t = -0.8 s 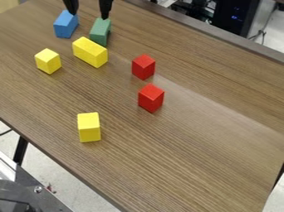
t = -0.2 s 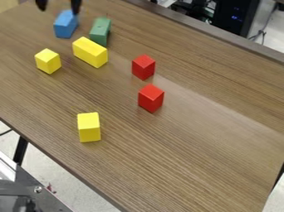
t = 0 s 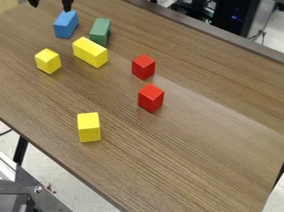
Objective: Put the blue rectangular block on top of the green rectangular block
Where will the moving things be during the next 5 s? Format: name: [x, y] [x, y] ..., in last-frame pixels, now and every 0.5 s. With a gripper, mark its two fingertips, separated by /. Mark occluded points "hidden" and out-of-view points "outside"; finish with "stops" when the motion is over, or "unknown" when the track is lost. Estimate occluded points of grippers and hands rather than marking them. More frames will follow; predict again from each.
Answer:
blue rectangular block: [66, 24] [66, 24] [66, 24] [66, 24] [66, 24] [66, 24] [64, 24] [62, 23] [67, 16] [79, 8] [87, 8]
black robot gripper: [35, 7]/[67, 12] [41, 8]/[69, 14] [44, 9]/[71, 15] [46, 9]/[73, 15] [50, 9]/[77, 14] [49, 15]/[76, 20] [49, 20]/[71, 25] [50, 22]/[67, 26] [56, 14]/[73, 18] [67, 5]/[85, 10] [75, 5]/[93, 11]

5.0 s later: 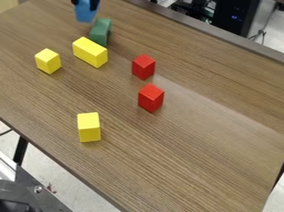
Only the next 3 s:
blue rectangular block: [87, 8] [90, 10] [93, 13] [95, 13] [97, 11] [99, 20] [102, 24]
black robot gripper: [75, 5]/[93, 11] [79, 8]/[96, 14] [82, 11]/[99, 17] [84, 11]/[102, 17] [86, 9]/[103, 15] [88, 18]/[105, 24] [91, 22]/[109, 27]

